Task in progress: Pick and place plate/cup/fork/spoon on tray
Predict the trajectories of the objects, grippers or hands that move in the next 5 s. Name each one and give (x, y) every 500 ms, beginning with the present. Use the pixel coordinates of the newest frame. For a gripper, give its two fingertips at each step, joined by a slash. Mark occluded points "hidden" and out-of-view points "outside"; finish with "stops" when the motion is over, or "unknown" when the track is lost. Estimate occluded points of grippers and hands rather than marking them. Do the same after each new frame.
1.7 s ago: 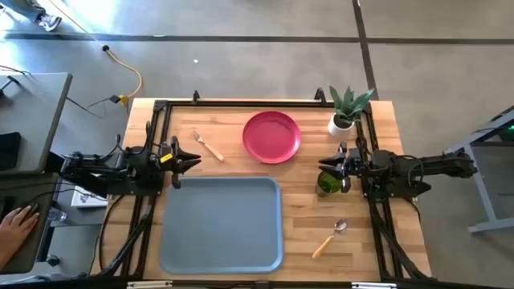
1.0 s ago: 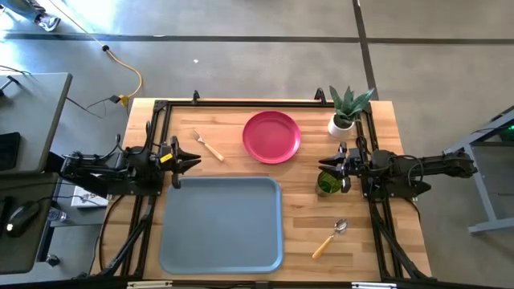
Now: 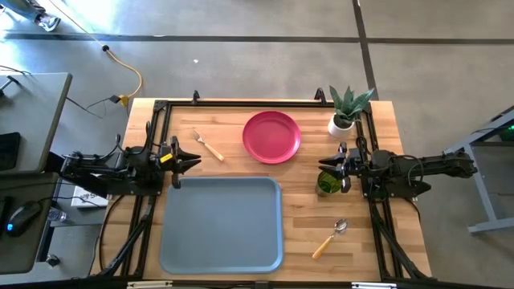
robot's right gripper: (318, 166)/(318, 162) (318, 166)/(318, 162) (318, 166)/(318, 162) (318, 166)/(318, 162) (318, 163)/(318, 159) (328, 147)/(328, 143) (336, 140)/(338, 137) (336, 161)/(339, 158) (334, 171)/(337, 167) (336, 171)/(340, 167) (334, 176)/(340, 169)

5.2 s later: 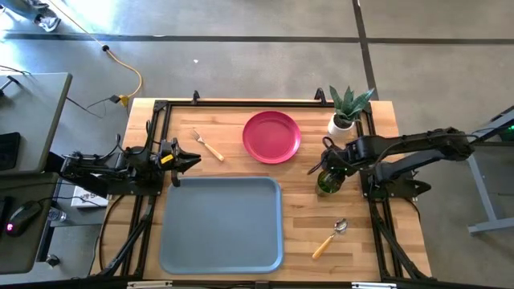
green translucent cup: (328, 182) (328, 182) (323, 180) (318, 179) (302, 164) (286, 155) (277, 167) (272, 180) (270, 185) (268, 191) (266, 195)
robot's right gripper: (333, 176)/(339, 170) (333, 178)/(337, 173) (335, 177)/(335, 177) (326, 174)/(326, 174) (309, 160)/(309, 160) (297, 147)/(297, 147) (285, 160)/(285, 160) (278, 176)/(278, 176) (276, 185)/(276, 185) (273, 189)/(273, 189) (273, 188)/(273, 188)

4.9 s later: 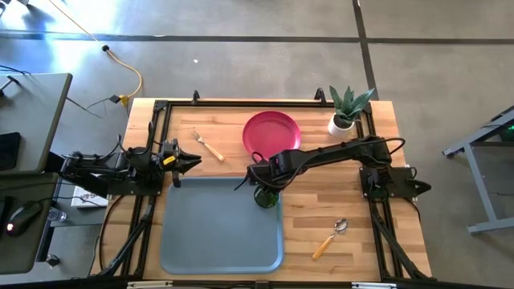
robot's left gripper: (201, 159)/(201, 161) (201, 159)/(201, 161) (201, 159)/(201, 161) (201, 159)/(201, 161) (201, 158)/(201, 160) (199, 151)/(200, 154) (197, 146)/(199, 148) (198, 136)/(200, 136) (202, 128)/(206, 127) (210, 128)/(214, 126) (214, 140)/(219, 138)
robot's right gripper: (273, 188)/(273, 188) (272, 189)/(273, 188) (269, 190)/(271, 187) (268, 185)/(271, 182) (259, 175)/(262, 172) (254, 158)/(257, 155) (264, 140)/(267, 137) (269, 127)/(272, 124) (280, 115)/(283, 111) (286, 113)/(288, 109) (287, 113)/(288, 109)

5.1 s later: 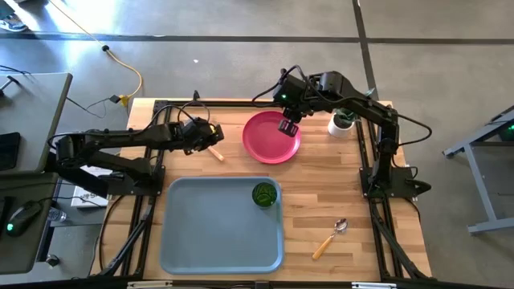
robot's left gripper: (214, 142)/(219, 140) (212, 145)/(216, 142) (208, 148)/(212, 144) (212, 140)/(215, 138) (211, 133)/(214, 131) (204, 137)/(209, 134) (204, 136)/(208, 133) (205, 145)/(209, 142) (208, 153)/(212, 150) stops
robot's right gripper: (287, 112)/(289, 108) (293, 101)/(295, 97) (298, 92)/(300, 88) (299, 90)/(301, 87) (298, 92)/(300, 88) stops

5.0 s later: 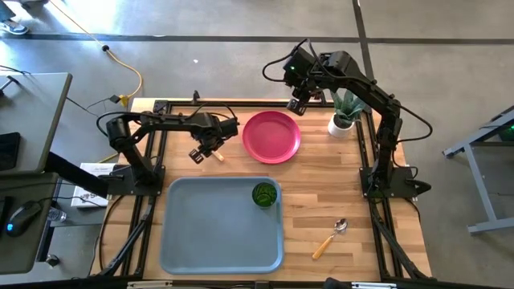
fork with wooden handle: (207, 145) (207, 145) (208, 145) (213, 144) (217, 143) (223, 143) (229, 146) (231, 156) (228, 168) (219, 186) (208, 198)
robot's left gripper: (210, 152)/(214, 149) (210, 154)/(214, 152) (212, 153)/(215, 151) (212, 150)/(213, 149) (217, 151)/(217, 151) (228, 151)/(229, 150) (229, 152)/(230, 152) (228, 162)/(229, 162) (226, 176)/(227, 176) (218, 193)/(218, 193) (206, 204)/(206, 205)
robot's right gripper: (297, 94)/(299, 90) (297, 94)/(299, 90) (296, 93)/(298, 89) (296, 93)/(298, 89) (296, 93)/(298, 89) (296, 93)/(298, 90) (297, 94)/(299, 90) (297, 94)/(299, 90) (297, 94)/(298, 90) (292, 102)/(294, 99) (287, 112)/(289, 109)

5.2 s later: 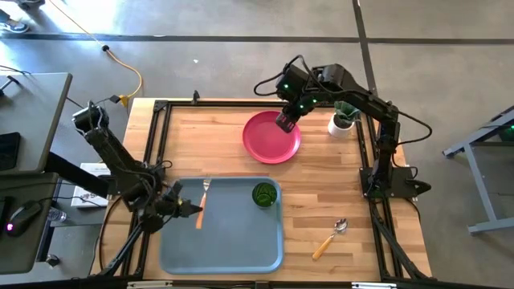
fork with wooden handle: (203, 202) (194, 214) (198, 219) (202, 229) (206, 231) (211, 224) (213, 220) (216, 220) (219, 220) stops
robot's left gripper: (201, 210)/(201, 210) (190, 221)/(190, 222) (197, 227)/(197, 227) (198, 239)/(198, 239) (203, 238)/(204, 238) (211, 228)/(212, 228) (211, 226)/(212, 226) (216, 226)/(217, 226) stops
robot's right gripper: (285, 116)/(288, 113) (282, 125)/(285, 122) (280, 132)/(282, 129) (277, 135)/(280, 132) (277, 137)/(280, 134) stops

